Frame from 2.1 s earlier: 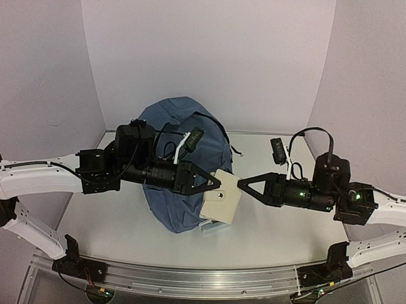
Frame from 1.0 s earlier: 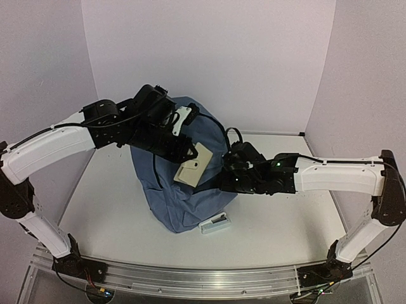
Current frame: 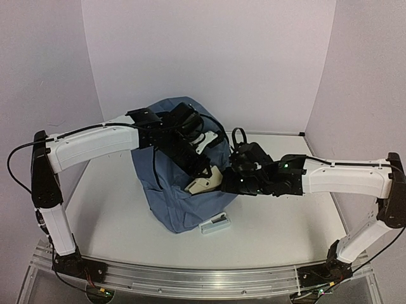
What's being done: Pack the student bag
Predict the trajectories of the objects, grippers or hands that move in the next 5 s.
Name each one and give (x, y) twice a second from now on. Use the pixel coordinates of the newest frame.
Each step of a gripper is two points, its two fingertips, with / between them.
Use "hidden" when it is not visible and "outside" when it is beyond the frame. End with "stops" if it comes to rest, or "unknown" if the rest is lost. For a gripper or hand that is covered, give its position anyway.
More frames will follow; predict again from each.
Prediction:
cream snap wallet: (205, 184) hidden hidden (209, 195) (209, 195) hidden hidden hidden hidden hidden hidden
light blue stapler: (214, 224) (214, 224) (214, 224) (213, 224) (206, 228) (196, 236) (193, 237) (192, 238) (195, 230) (200, 216) (205, 203)
robot's left gripper: (208, 175)/(210, 177) (209, 187)/(215, 191) (202, 176)/(217, 185) (195, 153)/(213, 159) (192, 158)/(211, 163) (188, 157)/(207, 163) (188, 157)/(207, 162) (187, 158)/(207, 163) (187, 158)/(206, 164) (189, 158)/(207, 165) (200, 172)/(209, 183)
robot's right gripper: (225, 182)/(225, 182) (223, 173)/(234, 176) (241, 177)/(256, 182) (230, 210)/(238, 211) (213, 224)/(219, 223) (204, 234)/(215, 228) (200, 238)/(213, 225) (192, 242)/(204, 229) (195, 248)/(200, 241) (217, 217)/(222, 211) (212, 206)/(214, 202)

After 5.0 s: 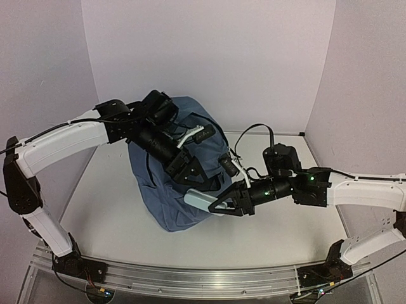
light blue stapler: (205, 202) (206, 203) (208, 199) (203, 188) (200, 177) (197, 166) (195, 172) (200, 182) hidden hidden hidden
robot's left gripper: (199, 174)/(209, 186) (200, 196)/(206, 204) (202, 199)/(204, 203) (194, 180)/(199, 184) (190, 164)/(197, 167) (190, 166)/(197, 169) (188, 171)/(195, 175) (195, 184)/(202, 188) (196, 187)/(209, 194) (184, 154)/(205, 162) (150, 116)/(176, 130)
robot's right gripper: (211, 207)/(213, 203) (214, 207)/(214, 203) (215, 203)/(215, 199) (223, 169)/(235, 167) (220, 175)/(232, 177) (211, 179)/(216, 180) (217, 178)/(217, 178) (218, 178)/(219, 178) (220, 166)/(230, 169) (221, 176)/(232, 178) (223, 173)/(230, 173)

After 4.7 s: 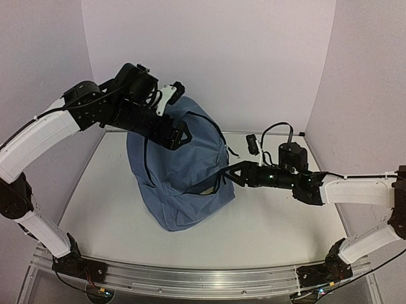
blue backpack: (179, 162) (179, 162) (179, 162) (178, 162) (178, 162) (178, 162) (181, 166) (182, 167) (182, 167) (183, 166) (195, 161)
cream snap wallet: (204, 198) (204, 198) (204, 198) (204, 196) (204, 196) (204, 196) (192, 208) (190, 212) (190, 212) (190, 211) hidden
robot's left gripper: (166, 129)/(191, 140) (139, 112)/(166, 126) (139, 123)/(158, 135) (146, 131)/(147, 132) (146, 131)/(147, 132) (147, 132)/(148, 132) (152, 133)/(153, 133) (150, 133)/(150, 133) (145, 131)/(160, 138) (146, 147)/(148, 148) (172, 128)/(173, 128)
robot's right gripper: (223, 171)/(230, 172) (221, 180)/(226, 180) (219, 183)/(224, 182) (224, 183)/(226, 182) (221, 185)/(223, 184) (217, 180)/(218, 180) (201, 199)/(201, 199) (199, 193)/(212, 189) (217, 170)/(235, 166) (219, 172)/(220, 172) (227, 174)/(229, 174)

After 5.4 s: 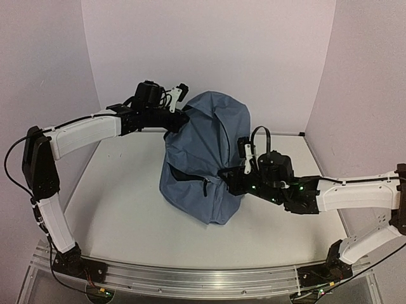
blue backpack: (205, 157) (200, 155) (196, 153) (193, 152) (193, 152) (193, 152) (193, 152) (193, 153) (196, 154) stops
robot's left gripper: (186, 119)/(186, 119) (159, 110)/(176, 110) (155, 167)/(164, 167) (177, 177)/(183, 177) (183, 186)/(189, 187) (188, 184)/(193, 184) (190, 179)/(191, 179) (177, 172)/(177, 172) (151, 168)/(151, 168) (142, 166)/(152, 164) (112, 163)/(134, 157)
robot's right gripper: (221, 172)/(223, 172) (213, 172)/(215, 172) (208, 168)/(210, 168) (205, 167)/(207, 167) (205, 167)/(207, 167) (205, 167)/(207, 167) (206, 167)/(208, 167) (208, 168)/(210, 169) (217, 170)/(219, 170) (213, 168)/(227, 169) (236, 154)/(261, 156)

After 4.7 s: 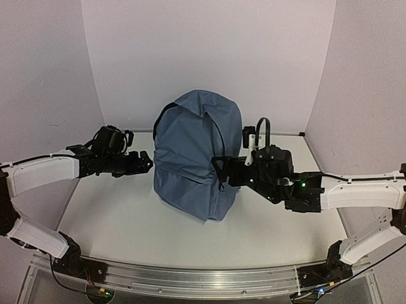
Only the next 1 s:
robot's left gripper: (131, 168)/(151, 164) (90, 162)/(111, 152) (56, 165)/(75, 150)
robot's right gripper: (214, 160)/(236, 160) (262, 148)/(285, 155) (312, 137)/(333, 149)

